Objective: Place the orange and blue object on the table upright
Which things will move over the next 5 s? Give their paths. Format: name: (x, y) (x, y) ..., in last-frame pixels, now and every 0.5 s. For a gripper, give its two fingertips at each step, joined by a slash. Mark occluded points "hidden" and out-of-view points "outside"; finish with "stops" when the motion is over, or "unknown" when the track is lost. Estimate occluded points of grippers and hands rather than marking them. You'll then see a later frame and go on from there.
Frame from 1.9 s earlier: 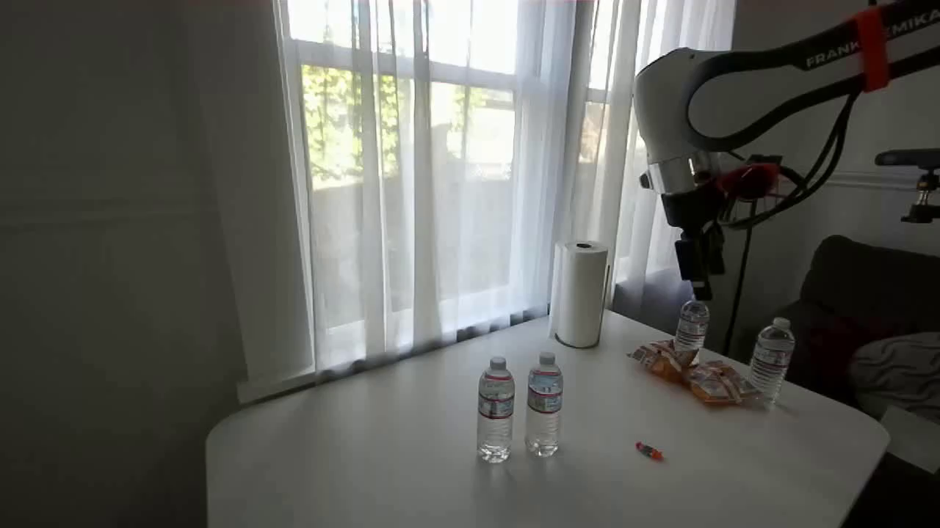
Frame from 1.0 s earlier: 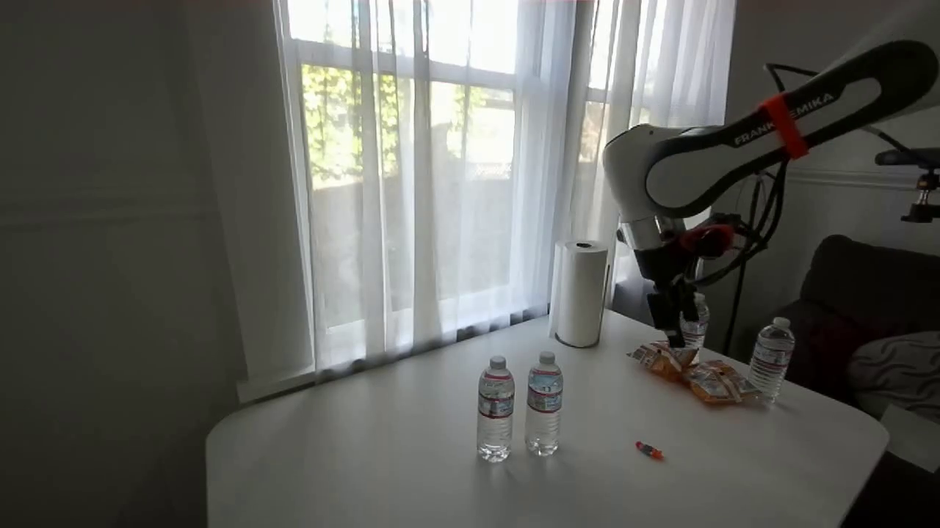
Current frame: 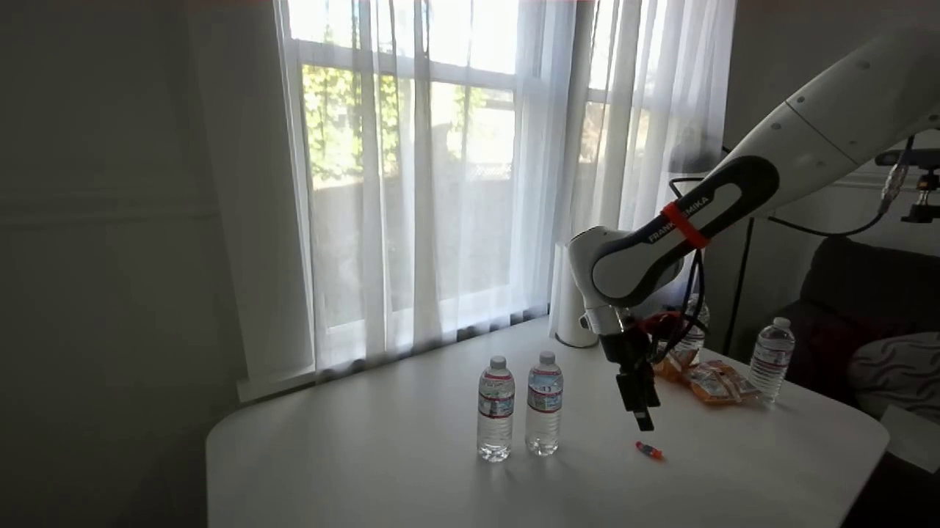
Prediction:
orange and blue toy figure: (649, 452) (649, 452) (649, 452) (649, 452) (649, 452) (649, 448) (649, 441) (649, 434) (646, 410) (634, 394) (621, 390)
gripper: (656, 406)/(649, 429) (644, 423)/(639, 444) (646, 431)/(640, 451) (640, 431)/(633, 449) (642, 434)/(636, 452) (648, 439)/(644, 452) (650, 444)/(649, 448) (650, 439)/(649, 442) (647, 398)/(645, 401) (633, 386)/(630, 389) (618, 383)/(615, 386)

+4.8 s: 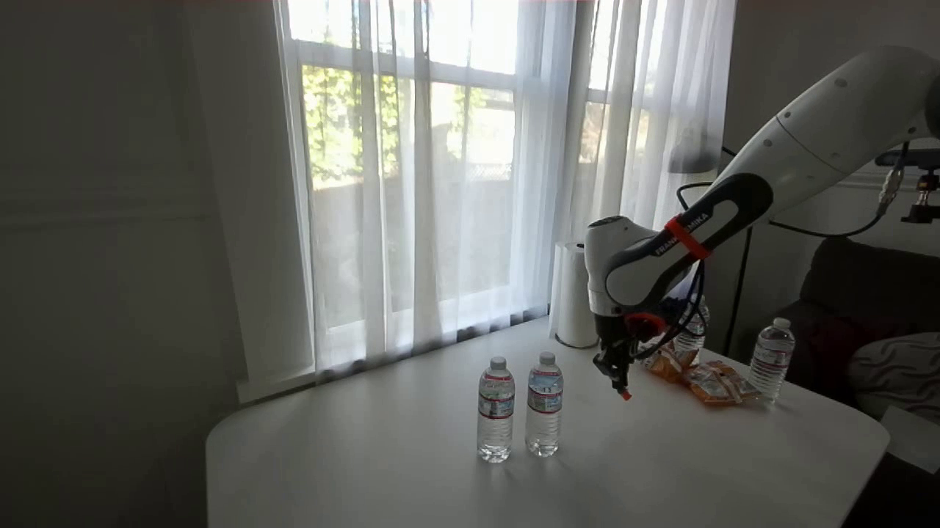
orange and blue toy figure: (623, 390) (619, 390) (617, 388) (604, 385) (592, 383) (586, 380) (582, 378) stops
gripper: (623, 385)/(620, 388) (619, 385)/(615, 388) (618, 384)/(615, 387) (605, 377)/(600, 379) (593, 380)/(588, 381) (588, 380)/(583, 381) (584, 374)/(579, 375) (584, 376)/(579, 377) (584, 374)/(579, 375) stops

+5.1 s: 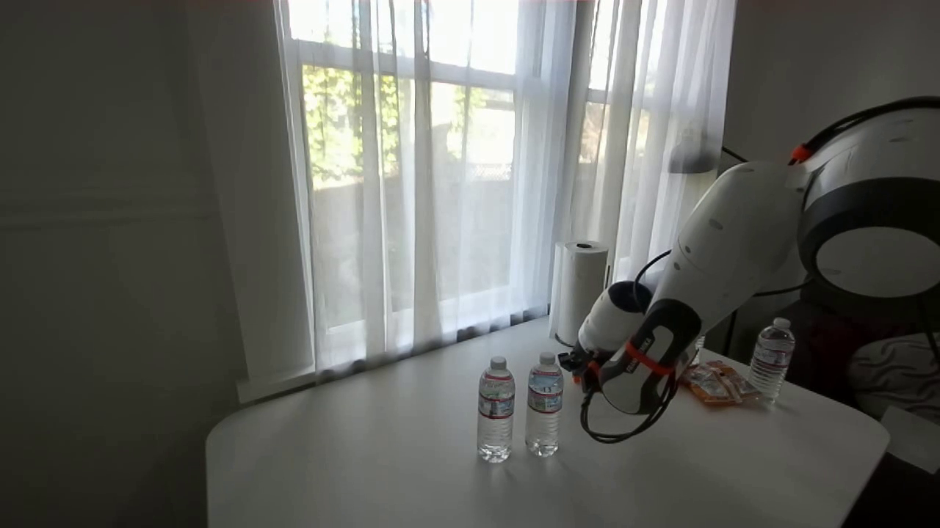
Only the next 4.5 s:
gripper: (579, 371)/(574, 372) (585, 372)/(572, 373) (596, 370)/(566, 374) (599, 351)/(565, 355) (602, 338)/(568, 344) (610, 331)/(577, 340) (616, 327)/(583, 339) (622, 323)/(588, 336) stops

